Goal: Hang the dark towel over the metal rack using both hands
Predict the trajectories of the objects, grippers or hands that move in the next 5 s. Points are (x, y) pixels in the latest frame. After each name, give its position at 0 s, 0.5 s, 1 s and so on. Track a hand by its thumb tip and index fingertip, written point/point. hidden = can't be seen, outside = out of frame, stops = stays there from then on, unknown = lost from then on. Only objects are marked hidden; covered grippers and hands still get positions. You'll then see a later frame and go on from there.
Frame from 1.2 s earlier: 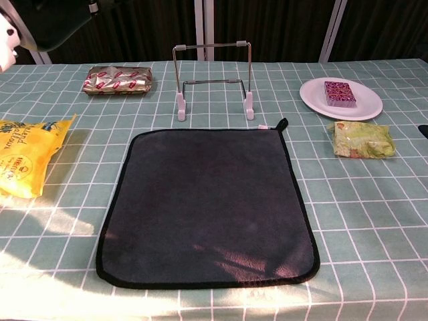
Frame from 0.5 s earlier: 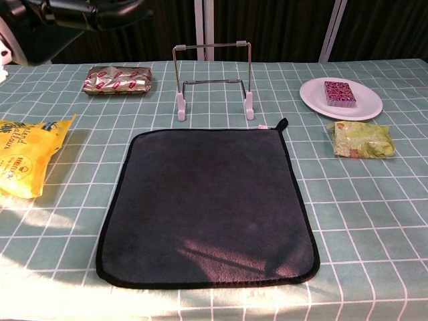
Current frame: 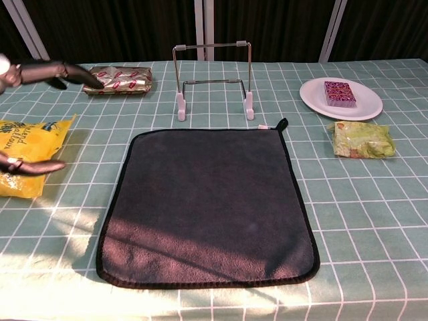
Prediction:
dark grey and blue towel: (209, 206) (209, 206) (209, 206) (209, 206) (209, 206) (210, 206) (220, 198) (226, 186) (226, 178) (223, 173) (223, 172)
left robot hand: (66, 165)/(104, 87) (64, 236)/(107, 160) (90, 294)/(134, 219) (111, 284)/(148, 223) (114, 278)/(142, 243) (118, 272)/(128, 263) (148, 215)/(154, 209) (176, 155)/(180, 148) (187, 128)/(190, 121) (193, 110)/(197, 102) (191, 109)/(194, 101)
right robot hand: outside outside outside outside outside outside outside (365, 283)/(332, 188) (339, 274)/(313, 195) (306, 263)/(290, 203) (305, 247)/(301, 233)

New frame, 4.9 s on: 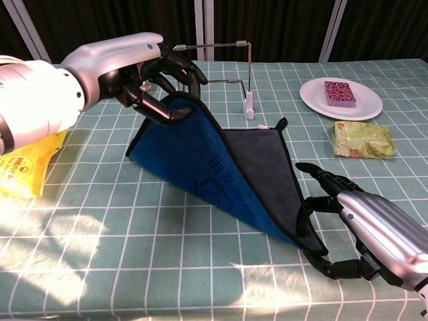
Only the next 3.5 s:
dark grey and blue towel: (223, 173) (220, 168) (215, 128) (205, 59) (199, 40) (211, 79) stops
left robot hand: (192, 110)/(195, 102) (187, 106)/(191, 98) (169, 57)/(174, 49) outside outside outside outside outside
right robot hand: (304, 251)/(300, 235) (306, 233)/(306, 225) (320, 127)/(321, 116) (286, 8)/(285, 1) outside outside outside outside

